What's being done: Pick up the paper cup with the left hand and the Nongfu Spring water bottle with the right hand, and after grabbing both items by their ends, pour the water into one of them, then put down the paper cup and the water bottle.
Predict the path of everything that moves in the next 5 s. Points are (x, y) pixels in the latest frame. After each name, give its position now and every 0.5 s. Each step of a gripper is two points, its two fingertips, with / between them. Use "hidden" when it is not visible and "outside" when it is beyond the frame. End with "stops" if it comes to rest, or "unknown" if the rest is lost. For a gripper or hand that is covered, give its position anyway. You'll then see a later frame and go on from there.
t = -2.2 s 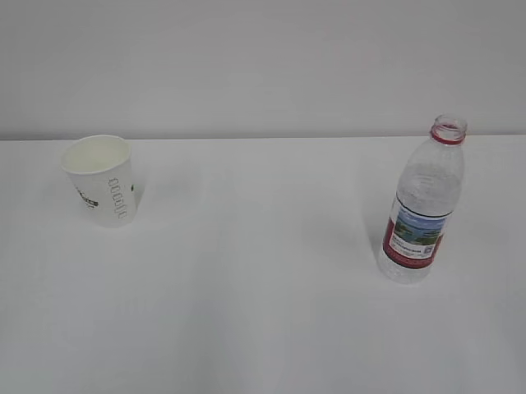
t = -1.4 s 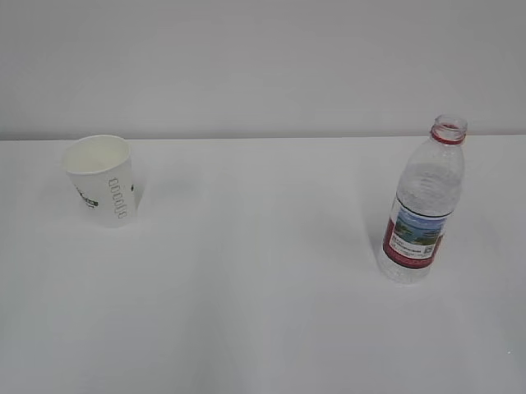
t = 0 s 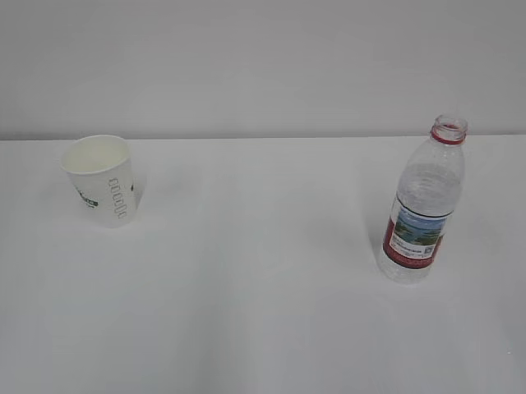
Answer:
robot's left gripper: outside outside outside outside outside outside outside outside outside/(7, 150) outside/(2, 183) outside
robot's right gripper: outside outside outside outside outside outside outside outside outside (504, 174)/outside (474, 236)/(521, 228)

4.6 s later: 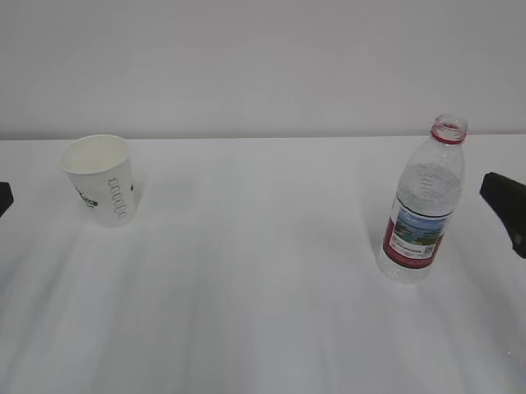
clear water bottle with red label: (422, 204) (422, 204) (422, 204) (422, 204) (422, 204) (422, 204) (422, 202) (419, 194) (417, 186) stops
robot's left gripper: outside/(1, 190) outside outside/(21, 228) (2, 268)/(40, 272) (9, 269)/(46, 275) (24, 272)/(59, 281) (23, 272)/(58, 280) (10, 269)/(46, 274) stops
robot's right gripper: (492, 186)/outside (471, 239)/(517, 232) (451, 258)/(494, 251) (445, 293)/(488, 286) (444, 284)/(487, 277) (435, 242)/(477, 235) (417, 244)/(457, 235) (405, 235)/(442, 227) (398, 218)/(435, 209) (389, 224)/(429, 217) (384, 214)/(423, 208)

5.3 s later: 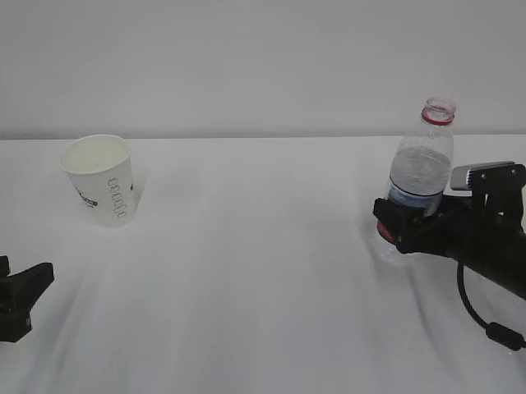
clear water bottle with red label: (416, 183) (420, 181) (421, 181) (423, 181) (431, 181) (452, 168) (476, 168) (495, 176) stops
robot's left gripper: (8, 268)/(45, 273) (8, 268)/(45, 273) (9, 268)/(45, 273) (10, 268)/(46, 273) (10, 268)/(46, 273) (10, 268)/(46, 273) (17, 269)/(52, 276) (17, 268)/(53, 275) (26, 222)/(62, 228) (53, 217)/(99, 223) (71, 219)/(115, 226)
robot's right gripper: (382, 207)/(421, 200) (384, 206)/(415, 200) (385, 206)/(413, 200) (386, 206)/(413, 200) (399, 205)/(427, 198) (414, 195)/(444, 187) (448, 198)/(482, 194) (460, 204)/(496, 200) stops

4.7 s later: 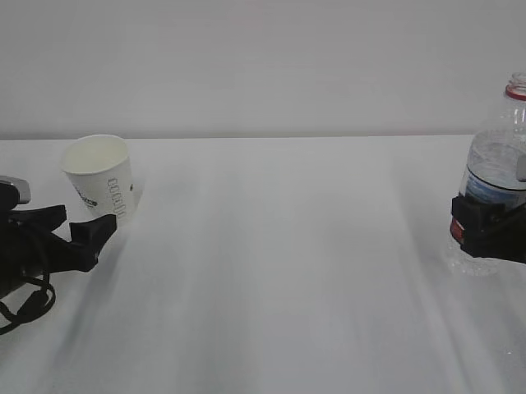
white paper cup: (102, 181) (102, 181) (102, 179) (102, 178) (104, 176) (104, 175) (104, 175) (106, 169) (112, 171) (117, 172) (136, 176)
robot's left gripper: (65, 214)/(109, 221) (69, 219)/(112, 225) (77, 208)/(120, 212) (85, 201)/(126, 204) (88, 200)/(130, 202) (93, 196)/(135, 198) (93, 196)/(135, 198) (95, 184)/(137, 186) (98, 184)/(133, 185) (100, 184)/(132, 186) (119, 187)/(149, 191)

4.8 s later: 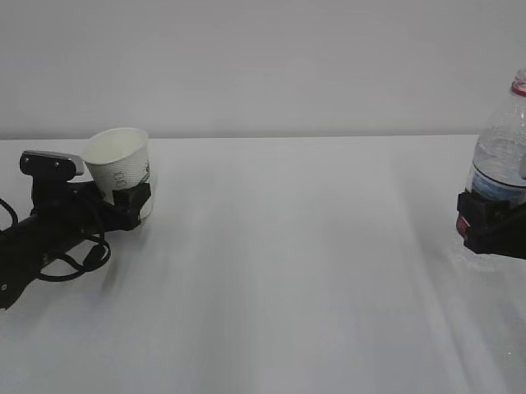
white paper cup: (121, 173) (159, 180) (197, 187) (236, 198) (277, 214) (317, 229) (324, 240) (338, 255) (360, 272) (372, 266) (386, 265)
clear water bottle with red label: (501, 174) (502, 174) (502, 174) (503, 173) (505, 171) (508, 169) (518, 169) (524, 169) (524, 173) (524, 176) (524, 179)
robot's left gripper: (113, 186)/(143, 190) (131, 186)/(159, 191) (176, 200)/(200, 210) (234, 198)/(258, 213) (270, 216)/(294, 237) (306, 240)/(331, 265) (315, 251)/(339, 280) (322, 263)/(345, 293) (346, 284)/(370, 319) (363, 269)/(387, 306) (373, 273)/(395, 314)
robot's right gripper: (467, 202)/(503, 196) (467, 202)/(504, 196) (467, 202)/(504, 196) (467, 201)/(504, 195) (468, 197)/(505, 191) (472, 197)/(509, 193) (486, 191)/(524, 186) (501, 192)/outside (509, 202)/outside (509, 204)/outside (510, 207)/outside

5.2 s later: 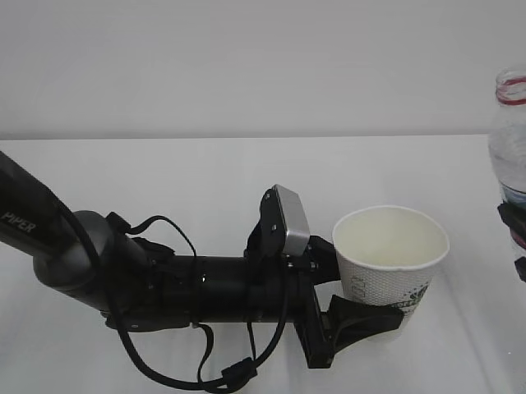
white paper cup: (388, 270) (388, 270) (388, 270) (388, 270) (388, 270) (388, 270) (390, 267) (395, 264) (399, 271) stops
robot's left gripper: (373, 274)/(395, 315) (373, 275)/(395, 314) (373, 275)/(395, 314) (373, 275)/(395, 314) (373, 275)/(395, 314) (373, 275)/(395, 314) (374, 271)/(396, 310) (379, 269)/(401, 306) (382, 276)/(403, 316) stops
robot's right gripper: (511, 209)/outside (513, 195)/outside (515, 191)/outside (516, 187)/outside (516, 187)/outside (516, 187)/outside (517, 187)/outside (518, 188)/outside (521, 188)/outside (523, 189)/outside outside

